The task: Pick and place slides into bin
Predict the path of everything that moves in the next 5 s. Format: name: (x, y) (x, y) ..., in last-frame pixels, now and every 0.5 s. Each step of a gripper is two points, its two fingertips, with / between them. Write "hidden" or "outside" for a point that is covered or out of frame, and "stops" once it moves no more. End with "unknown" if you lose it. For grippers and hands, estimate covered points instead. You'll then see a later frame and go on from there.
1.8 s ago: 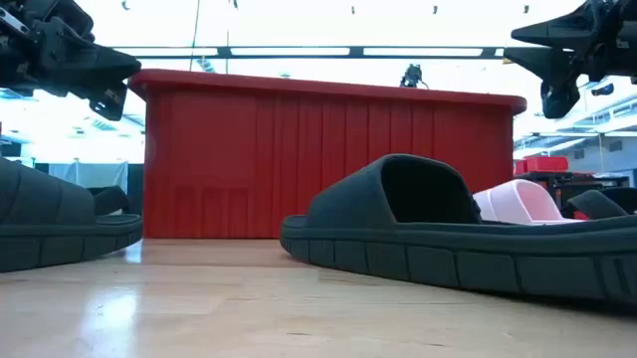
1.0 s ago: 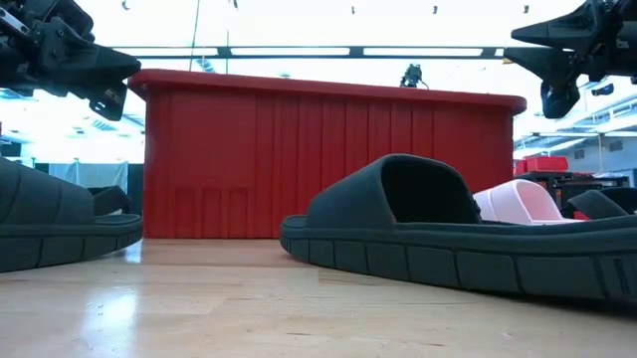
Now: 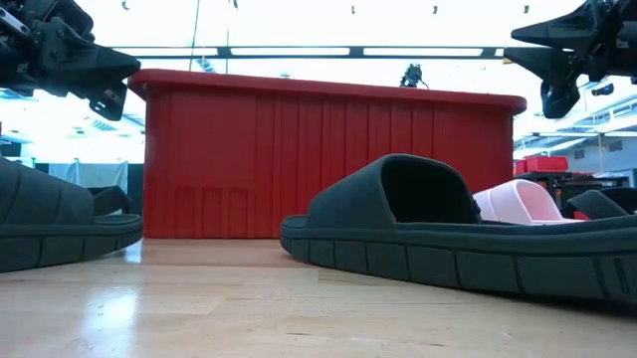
robot's left gripper: (139, 67)/(136, 64) (139, 67)/(136, 64) (139, 67)/(136, 64) (139, 65)/(137, 63) outside outside outside outside (137, 17)/(137, 13) (37, 104)/(55, 99) (40, 192)/(59, 195)
robot's right gripper: (512, 35)/(505, 52) (512, 34)/(505, 52) (512, 34)/(505, 52) (512, 35)/(505, 52) (512, 35)/(505, 52) (518, 6)/(509, 26) outside outside outside outside/(509, 3) outside/(503, 13)

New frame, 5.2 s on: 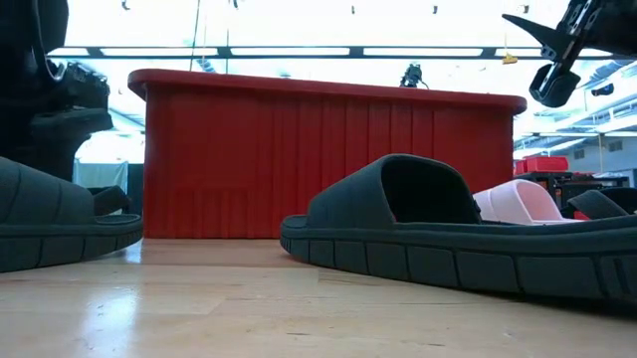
black slide with fabric strap: (78, 217) (77, 216) (70, 203) (82, 128) (254, 0) (237, 85) hidden hidden hidden hidden hidden
robot's left gripper: (51, 194)/(69, 196) (74, 209)/(91, 210) (84, 215)/(85, 215) outside outside (255, 80)/(255, 80) (251, 174)/(252, 174) (241, 196)/(241, 196) (223, 202)/(232, 203) (233, 193)/(252, 191) (270, 119)/(286, 115)
robot's right gripper: outside/(503, 14) outside/(501, 17) outside/(501, 19) outside/(501, 19) (507, 2)/(498, 25) (505, 6)/(497, 29) (505, 8)/(497, 31) (505, 8)/(497, 31) (505, 8)/(497, 32) (512, 15)/(503, 40) outside

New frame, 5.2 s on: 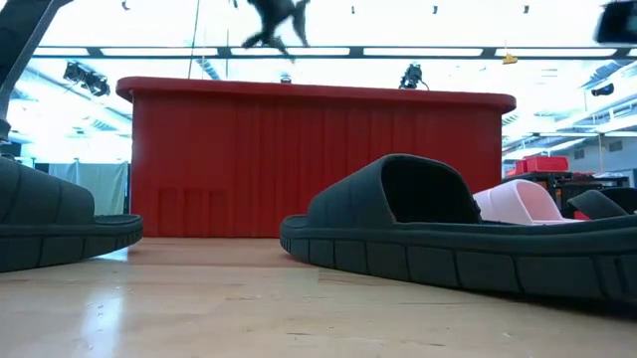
black slide with fabric strap: (609, 213) (609, 213) (609, 213) (609, 213) (597, 215) (595, 214) (596, 213) (601, 205) (552, 100) (393, 5) hidden
robot's left gripper: (297, 62)/(311, 53) outside outside outside outside outside outside outside outside outside outside
robot's right gripper: outside (633, 153)/outside (624, 172)/outside (581, 196)/(606, 198) (572, 207)/(597, 210) (590, 199)/(616, 203) (559, 211)/(586, 214) (584, 222)/(586, 222) outside (351, 5)/(352, 5) (284, 135)/(284, 136)

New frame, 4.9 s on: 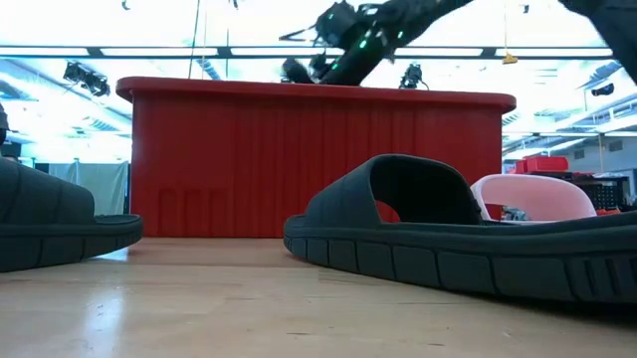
pink slide: (541, 215) (541, 215) (541, 215) (541, 215) (541, 215) (541, 215) (541, 215) (541, 215) (541, 215) (541, 215) (556, 185)
robot's right gripper: (296, 127)/(296, 127) (278, 167)/(278, 168) (264, 169)/(269, 172) (254, 155)/(268, 167) (265, 158)/(278, 170) (267, 147)/(278, 162) (267, 147)/(278, 162) outside outside (554, 164)/(519, 146) (518, 208)/(507, 194)

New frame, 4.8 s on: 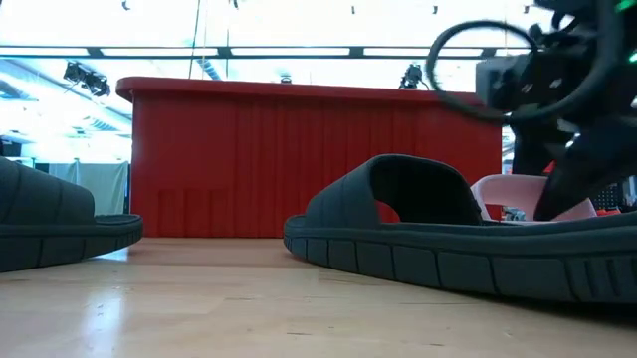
pink slide: (541, 215) (577, 141) hidden hidden hidden hidden hidden hidden hidden hidden hidden
robot's right gripper: (533, 214)/(511, 189) (601, 136)/(598, 137) outside (402, 83)/(402, 83) (401, 159)/(401, 159) (401, 189)/(402, 187) (407, 185)/(410, 177) (427, 90)/(430, 88) outside outside outside

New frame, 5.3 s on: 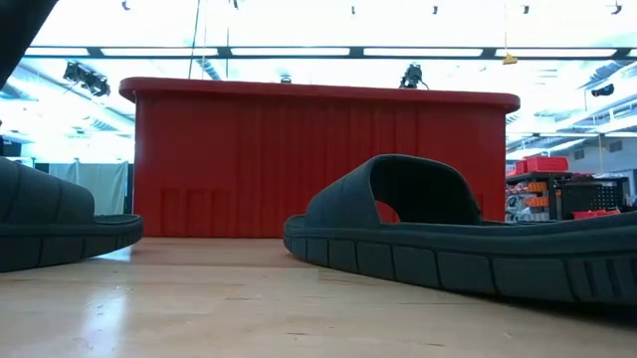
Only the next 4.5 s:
pink slide: hidden hidden hidden hidden (623, 243) (617, 246) (600, 255) (576, 260) (540, 257) hidden
dark rubber slide: (459, 237) (459, 237) (460, 238) (455, 238) (444, 236) (434, 236) (407, 237) (378, 237) (352, 237) (346, 237)

